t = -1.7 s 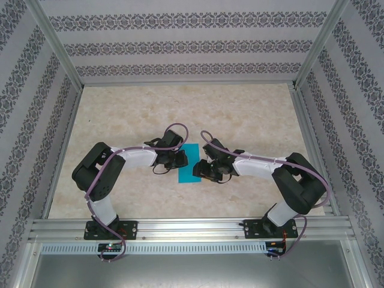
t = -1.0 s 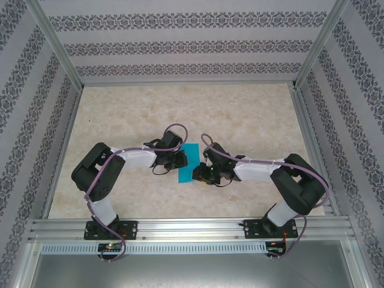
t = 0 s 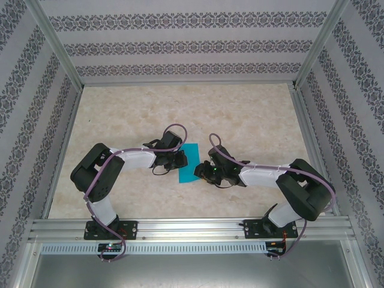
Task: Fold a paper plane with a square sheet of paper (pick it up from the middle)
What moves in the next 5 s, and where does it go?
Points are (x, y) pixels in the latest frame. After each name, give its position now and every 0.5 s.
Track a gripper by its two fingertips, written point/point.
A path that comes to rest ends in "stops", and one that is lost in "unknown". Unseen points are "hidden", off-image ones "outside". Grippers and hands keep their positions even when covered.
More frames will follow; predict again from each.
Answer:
robot's right gripper: (195, 174)/(199, 177) (194, 173)/(198, 175) (197, 175)/(198, 176) (203, 180)/(203, 180) (201, 178)/(201, 178) (191, 169)/(191, 169) (189, 170)/(189, 170) stops

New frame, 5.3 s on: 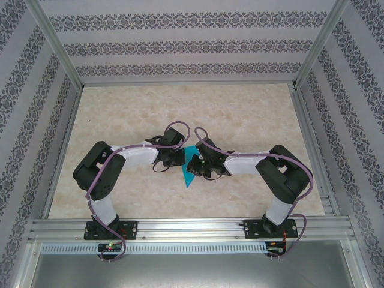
robot's left gripper: (181, 162)/(182, 162) (181, 162)/(182, 162) (174, 154)/(177, 153) (171, 160)/(173, 159) (183, 167)/(183, 167) stops
robot's right gripper: (188, 171)/(188, 171) (188, 171)/(189, 171) (184, 169)/(189, 172) (186, 170)/(189, 172) (189, 171)/(189, 172) (189, 171)/(189, 172) (190, 171)/(190, 171) (190, 179)/(190, 179) (190, 182)/(190, 182) (188, 185)/(188, 185) (187, 185)/(187, 185)

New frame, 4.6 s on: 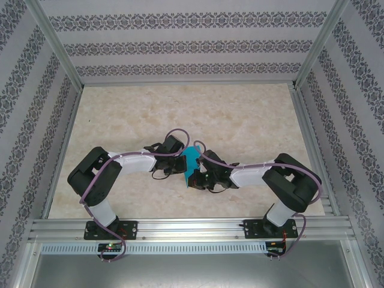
robot's left gripper: (184, 170)/(184, 170) (184, 169)/(184, 169) (184, 170)/(184, 170) (184, 170)/(184, 170) (184, 170)/(184, 169) (183, 169)/(184, 169) (184, 169)/(184, 169) (186, 169)/(187, 168) (183, 183)/(183, 183) stops
robot's right gripper: (188, 185)/(188, 185) (186, 184)/(186, 184) (187, 182)/(187, 182) (198, 168)/(199, 168) (199, 171)/(199, 171) (197, 167)/(197, 167) (196, 170)/(196, 170) (196, 171)/(196, 172) (195, 171)/(196, 171) (188, 172)/(188, 172) (187, 175)/(187, 175)

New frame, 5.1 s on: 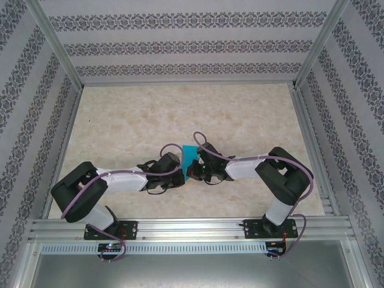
blue paper sheet: (191, 162) (191, 163) (190, 163) (189, 163) (189, 163) (188, 163) (192, 160) (197, 155) (199, 157) (201, 159) (202, 158)
robot's left gripper: (182, 181)/(183, 181) (181, 182)/(181, 182) (181, 182)/(181, 182) (182, 173)/(183, 173) (180, 171)/(180, 171) (179, 170)/(179, 170) (175, 166)/(180, 165) (168, 158)/(180, 160) (174, 160)/(185, 165) (183, 161)/(192, 169) (189, 165)/(192, 169)
robot's right gripper: (187, 175)/(187, 175) (189, 172)/(189, 172) (202, 160)/(202, 160) (203, 161)/(210, 164) (195, 168)/(200, 171) (191, 167)/(195, 168) (195, 161)/(195, 161) (198, 157)/(198, 157) stops

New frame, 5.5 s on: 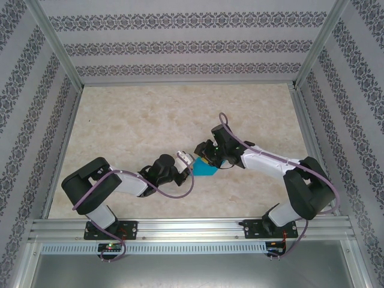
robot's left gripper: (191, 166)/(192, 167) (193, 168)/(193, 168) (195, 169)/(195, 169) (198, 169)/(198, 169) (197, 172)/(197, 172) (198, 172)/(198, 172) (197, 171)/(198, 172) stops
robot's right gripper: (196, 153)/(201, 159) (210, 161)/(215, 165) (214, 169)/(216, 170) (212, 163)/(215, 164) (209, 159)/(212, 161) (205, 161)/(210, 163) (204, 162)/(210, 164) stops

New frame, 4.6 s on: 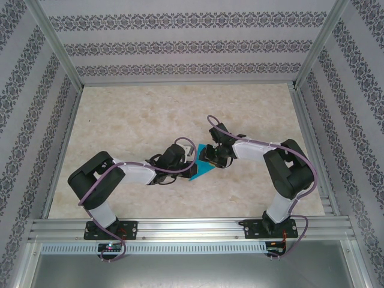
robot's left gripper: (196, 169)/(196, 169) (195, 169)/(196, 169) (192, 162)/(194, 162) (195, 164)/(196, 164) (195, 167)/(196, 167) (195, 167)/(195, 167) (195, 162)/(195, 162) (196, 164)/(196, 164) stops

